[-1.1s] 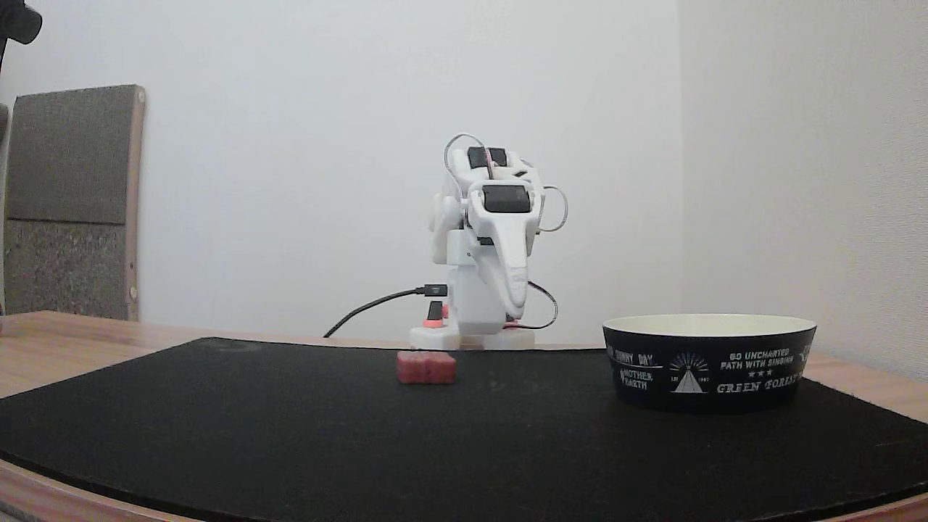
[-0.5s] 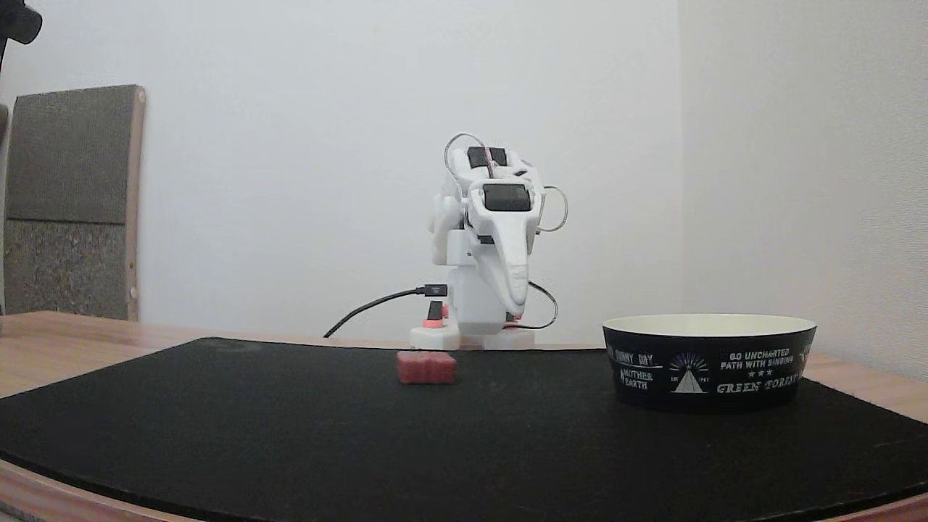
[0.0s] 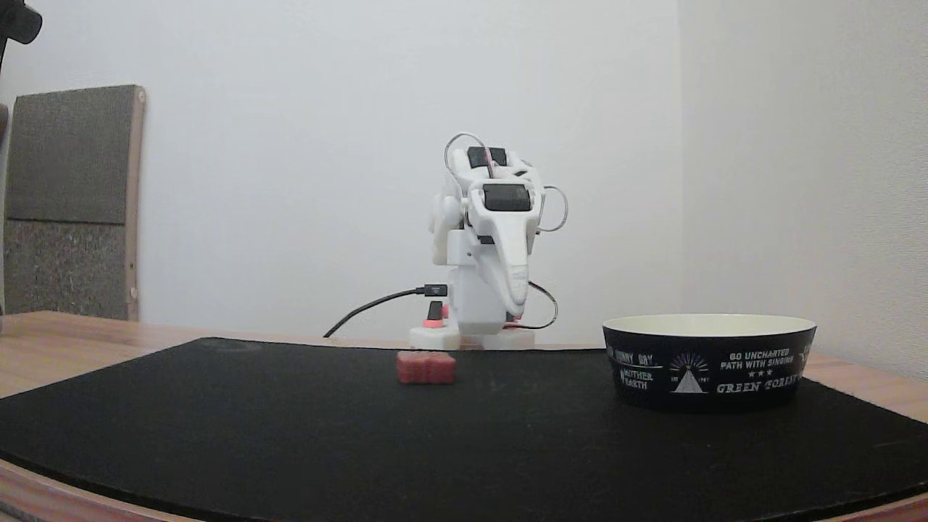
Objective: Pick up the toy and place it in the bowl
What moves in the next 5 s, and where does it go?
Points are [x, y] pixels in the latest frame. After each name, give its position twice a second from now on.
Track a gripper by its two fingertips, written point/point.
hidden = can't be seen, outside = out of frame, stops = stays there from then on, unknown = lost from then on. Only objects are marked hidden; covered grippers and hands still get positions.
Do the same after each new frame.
red toy block: [426, 367] [426, 367] [426, 367] [426, 367] [426, 367] [438, 355] [469, 324] [499, 294] [580, 261] [674, 239] hidden
white robot gripper: [519, 304]/[518, 316] [519, 304]/[518, 316] [523, 277]/[518, 316] [503, 251]/[497, 300] [451, 310]/[437, 306] [443, 354]/[409, 343] [475, 324]/[444, 319] [507, 295]/[480, 296] [594, 257]/[565, 275] [682, 212]/[648, 260] [614, 222]/[589, 271]

